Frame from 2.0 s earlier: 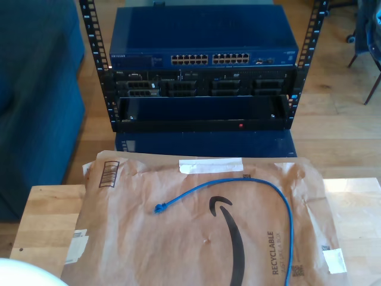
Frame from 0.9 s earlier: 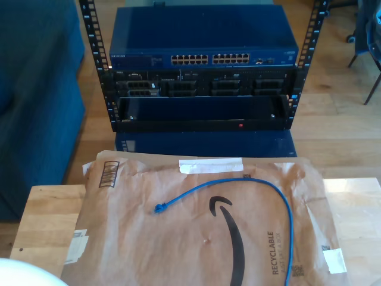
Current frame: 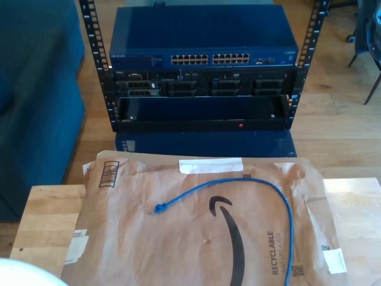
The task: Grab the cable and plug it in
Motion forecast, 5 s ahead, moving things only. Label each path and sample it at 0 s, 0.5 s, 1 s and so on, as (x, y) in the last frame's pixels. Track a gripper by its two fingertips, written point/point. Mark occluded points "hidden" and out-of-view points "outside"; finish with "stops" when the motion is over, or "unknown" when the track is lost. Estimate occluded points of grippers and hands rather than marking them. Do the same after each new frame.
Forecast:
robot's left gripper: outside outside outside outside outside outside outside (9, 261)/(28, 222) (18, 257)/(35, 219) stops
robot's right gripper: outside outside outside outside outside outside outside (335, 167)/(355, 203) (219, 154)/(240, 184) (173, 164)/(192, 192) (167, 183)/(184, 209)

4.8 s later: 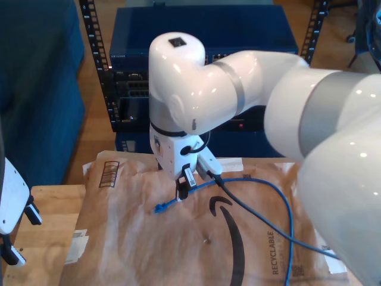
blue ethernet cable: (245, 211) (245, 211) (245, 211) (245, 211) (246, 211) (254, 211) (290, 206) (301, 197) (293, 185) (294, 182) (293, 190)
robot's left gripper: (19, 258)/(36, 221) (19, 260)/(36, 223) (19, 260)/(36, 223) (19, 260)/(36, 223) (18, 258)/(35, 221) (19, 258)/(35, 221) (74, 210)/(82, 174) (145, 178)/(147, 144) (180, 166)/(183, 132) (203, 148)/(209, 110) (213, 141)/(220, 103)
robot's right gripper: (164, 165)/(181, 195) (167, 187)/(183, 213) (167, 194)/(182, 219) (165, 195)/(178, 216) (167, 199)/(174, 212) (171, 204)/(172, 208) (221, 175)/(222, 179) (251, 144)/(251, 148) (252, 116)/(252, 120) (253, 111)/(252, 114) (243, 130)/(242, 134)

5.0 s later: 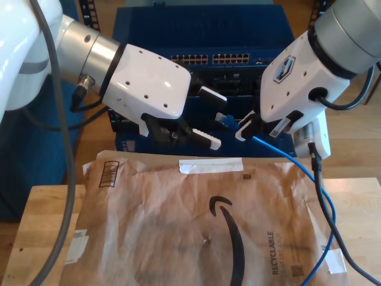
blue ethernet cable: (293, 190) (292, 190) (291, 190) (291, 189) (284, 184) (269, 180) (262, 172) (251, 163) (242, 160) (238, 158) (236, 157)
robot's left gripper: (213, 141)/(220, 103) (218, 139)/(224, 108) (220, 134)/(224, 115) (223, 128)/(224, 121) (218, 126)/(218, 121) (192, 114)/(192, 110) (176, 112)/(177, 110) (156, 91)/(159, 90) (140, 85)/(144, 85) (130, 78)/(135, 78) (127, 77)/(132, 76)
robot's right gripper: (243, 130)/(242, 134) (241, 130)/(241, 134) (241, 130)/(241, 134) (240, 131)/(240, 135) (235, 129)/(235, 144) (240, 78)/(245, 130) (240, 55)/(242, 109) (214, 25)/(217, 88) (168, 18)/(177, 86) (160, 45)/(168, 103) (155, 54)/(162, 99)

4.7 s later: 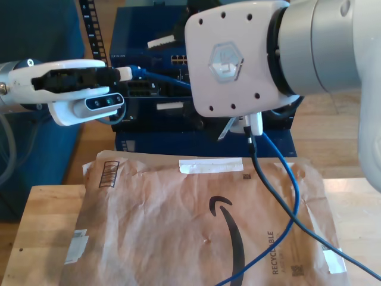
blue ethernet cable: (236, 157) (235, 157) (234, 157) (235, 157) (239, 157) (244, 156) (246, 155) (252, 155) (253, 175) (307, 200) (321, 218)
robot's left gripper: (127, 76)/(132, 76) (126, 77)/(131, 77) (126, 78)/(131, 78) (126, 79)/(131, 78) (131, 81)/(136, 80) (131, 82)/(136, 81) (132, 82)/(137, 82) (111, 72)/(142, 70) (90, 72)/(116, 71) (49, 139)/(60, 126) outside
robot's right gripper: (158, 48)/(166, 102) (153, 52)/(159, 94) (152, 58)/(157, 89) (152, 61)/(156, 86) (151, 65)/(154, 84) (151, 68)/(154, 86) (151, 68)/(154, 86) (150, 74)/(151, 82) (150, 116)/(151, 123) (218, 156)/(218, 161) (226, 174)/(226, 178)

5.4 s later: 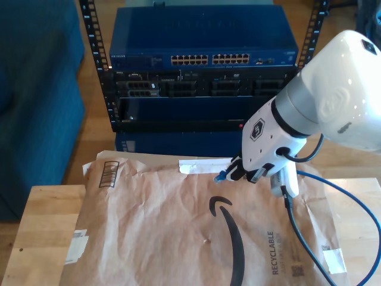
blue ethernet cable: (323, 213) (318, 209) (323, 212) (328, 215) (333, 220) (337, 226) (338, 229) (335, 225) (330, 218) (315, 201) (298, 185)
robot's right gripper: (233, 172)/(233, 176) (233, 167)/(233, 171) (242, 170)/(242, 174) (246, 175)/(246, 179) (249, 179)/(249, 183) (252, 189)/(252, 193) (252, 192)/(253, 196) (250, 186)/(250, 191) (249, 177)/(249, 182) (241, 150)/(240, 154) (234, 119)/(233, 123)

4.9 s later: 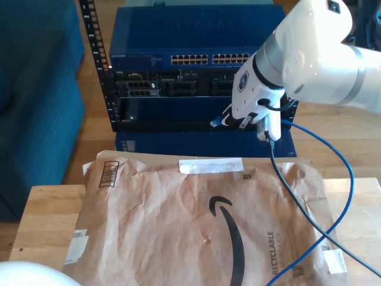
blue ethernet cable: (295, 183) (310, 193) (310, 192) (301, 195) (299, 196) (293, 185) (287, 172) (288, 164) (291, 159) (295, 157) (299, 155)
robot's right gripper: (229, 117)/(229, 121) (249, 124)/(249, 128) (248, 115)/(248, 120) (233, 133)/(233, 137) (231, 129)/(232, 134) (226, 114)/(226, 118) (232, 105)/(232, 109) (229, 90)/(228, 94) (269, 77)/(268, 81) (256, 81)/(255, 85) (263, 76)/(263, 79)

